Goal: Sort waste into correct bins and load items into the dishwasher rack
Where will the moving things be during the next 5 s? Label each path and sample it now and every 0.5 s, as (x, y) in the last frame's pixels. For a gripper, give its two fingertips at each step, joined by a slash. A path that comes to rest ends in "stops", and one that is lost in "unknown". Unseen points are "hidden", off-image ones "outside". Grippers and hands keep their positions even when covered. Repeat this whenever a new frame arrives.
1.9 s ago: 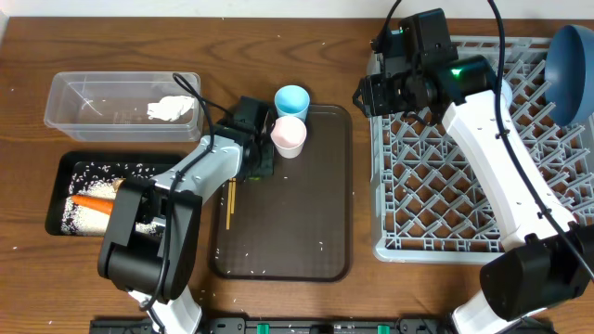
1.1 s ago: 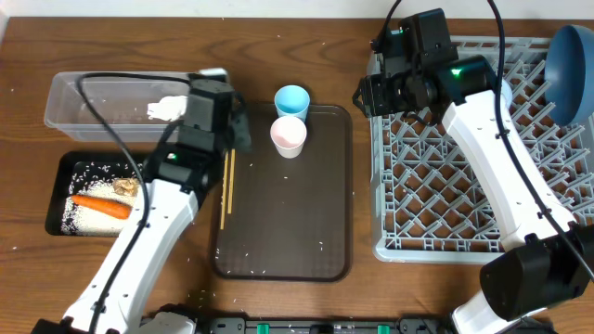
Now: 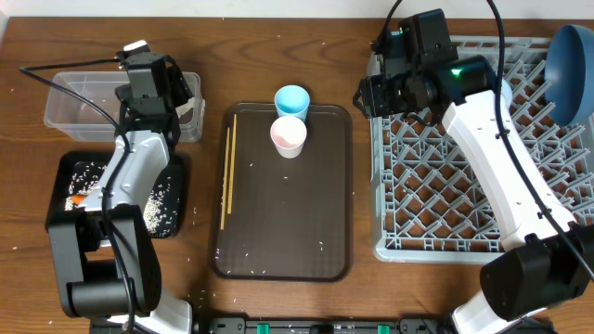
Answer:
pink cup: (289, 136) (289, 136) (289, 136) (289, 136) (289, 136) (289, 136) (289, 136) (288, 137) (286, 141) (283, 144) (276, 130)
robot's left gripper: (134, 87)/(169, 74) (135, 81)/(178, 70) (189, 107)/(234, 109) (207, 140)/(250, 142) (214, 163)/(251, 162) (213, 163)/(250, 162) (235, 133)/(270, 132) (248, 134)/(274, 134) (256, 136)/(272, 136) (269, 146)/(270, 146) (261, 129)/(262, 129)
robot's right gripper: (356, 100)/(381, 96) (356, 100)/(381, 96) (355, 101)/(382, 97) (356, 106)/(384, 102) (356, 108)/(385, 104) (340, 100)/(365, 95) (330, 102)/(354, 97) (342, 101)/(367, 97) (342, 103)/(368, 99) (344, 107)/(370, 102) (332, 107)/(356, 101)

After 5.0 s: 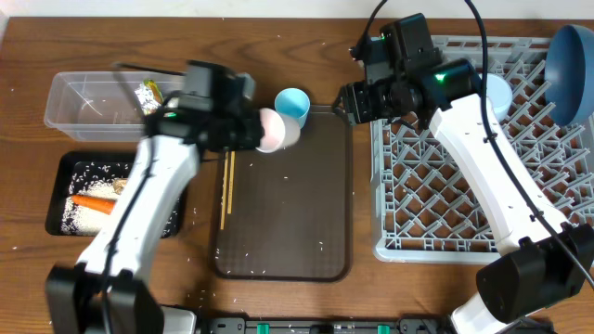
pink cup: (276, 130) (258, 113) (257, 109) (257, 107) (254, 102) (252, 100) (255, 101) (257, 96) (257, 96) (271, 100) (272, 99)
robot's left gripper: (261, 129)/(262, 129) (247, 110)/(248, 110) (252, 107)/(252, 107) (254, 106)/(254, 106) (255, 99)/(255, 99) (256, 98)/(256, 99) (261, 101)/(261, 101) (263, 103)/(263, 103) (265, 104)/(265, 104) (277, 110)/(277, 109) (277, 111)/(277, 108)
robot's right gripper: (332, 107)/(356, 101) (317, 88)/(327, 72) (296, 114)/(298, 96) (280, 118)/(281, 98) (279, 116)/(279, 95) (281, 117)/(278, 93) (280, 116)/(277, 91) (282, 115)/(275, 87) (280, 117)/(273, 88) stops

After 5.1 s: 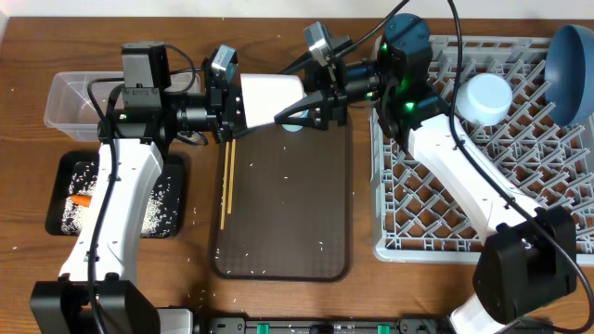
pink cup: (272, 99) (303, 86) (351, 67) (383, 51) (402, 67) (443, 61) (452, 69) (434, 94) (433, 99) (426, 109) (426, 108)
robot's left gripper: (277, 111)/(277, 108) (277, 111)/(277, 108) (277, 110)/(277, 108) (254, 116)/(257, 113) (206, 144)/(211, 141) (200, 144)/(206, 141) (200, 145)/(206, 142) (200, 146)/(206, 143) (200, 147)/(206, 144) (200, 147)/(206, 145) (213, 127)/(219, 125)
robot's right gripper: (279, 116)/(272, 91) (311, 100)/(305, 77) (354, 80)/(351, 63) (383, 61)/(386, 53) (400, 73)/(412, 75) (447, 58)/(472, 61) (438, 76)/(464, 78) (425, 96)/(449, 97) (422, 99)/(445, 100) (420, 97)/(448, 99) (409, 63)/(442, 63)

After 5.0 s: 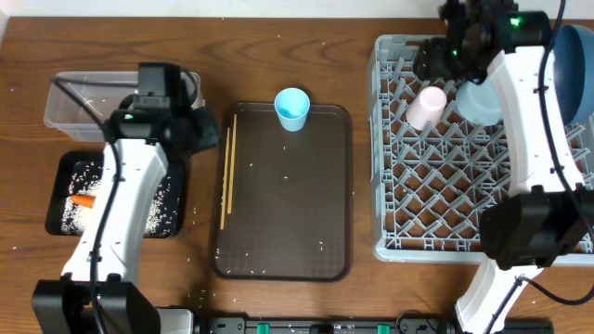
light blue cup: (292, 109) (292, 109) (294, 109) (294, 109) (287, 122) (288, 126) (287, 116) (283, 114) stops
robot's left gripper: (209, 131)/(215, 129) (263, 111)/(269, 111) (260, 112)/(280, 110) (266, 103)/(286, 101) (273, 126)/(279, 125) (280, 125)/(281, 125) (277, 114)/(277, 114) (279, 112)/(279, 112) (279, 110)/(280, 110) (279, 106)/(280, 107) (280, 100)/(280, 101)
robot's right gripper: (411, 65)/(444, 65) (398, 73)/(433, 72) (398, 75)/(434, 74) (398, 76)/(434, 75) (398, 77)/(434, 76) (386, 78)/(420, 76) (343, 75)/(353, 59) (307, 106)/(301, 85) (288, 118)/(280, 100) stops

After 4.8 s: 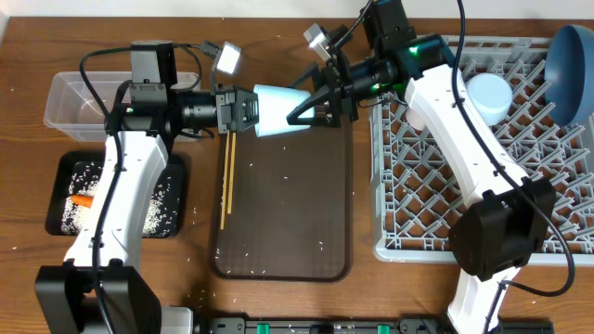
light blue cup: (283, 110) (285, 107) (283, 101) (281, 95) (279, 91) (278, 90) (307, 78) (335, 66) (363, 54) (399, 83) (435, 113)
robot's left gripper: (279, 104)/(280, 104) (280, 99)/(280, 100) (280, 95)/(280, 95) (278, 87)/(278, 88) (278, 88)/(278, 88) (278, 88)/(278, 88) (278, 88)/(278, 88) (284, 89)/(284, 89) (280, 89)/(280, 90) (246, 116)/(248, 116) (236, 131)/(238, 131)
robot's right gripper: (288, 117)/(281, 100) (289, 117)/(281, 98) (291, 117)/(283, 95) (288, 114)/(283, 90) (286, 107)/(281, 85) (285, 101)/(280, 83) (287, 100)/(282, 83) (306, 90)/(300, 75) (363, 64)/(368, 56) (384, 77)/(400, 74) (434, 113)/(460, 113)

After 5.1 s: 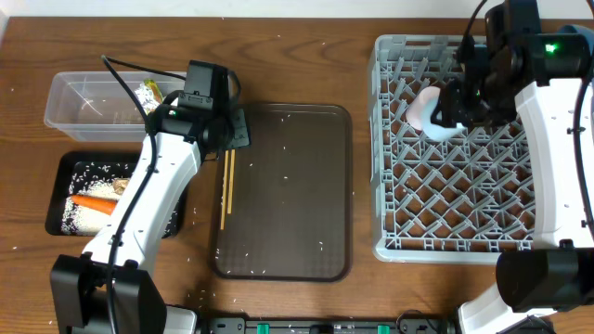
light blue cup: (443, 119) (445, 135) (438, 140) (438, 148) (424, 152) (424, 152) hidden hidden (424, 152) stops
robot's left gripper: (234, 132)/(236, 132) (233, 133)/(235, 133) (233, 133)/(235, 133) (233, 135)/(235, 134) (233, 136)/(235, 135) (233, 142)/(235, 142) (232, 152)/(238, 152) (188, 143)/(207, 139) (168, 154)/(193, 146) (144, 163)/(168, 152) (144, 165)/(168, 154)
robot's right gripper: (439, 121)/(466, 122) (437, 134)/(463, 135) (431, 143)/(455, 144) (431, 152)/(455, 153) (416, 144)/(462, 148) (407, 101)/(454, 106) (334, 105)/(379, 98) (271, 115)/(310, 105) (226, 152)/(248, 145) (234, 162)/(251, 157) (239, 166)/(252, 162)

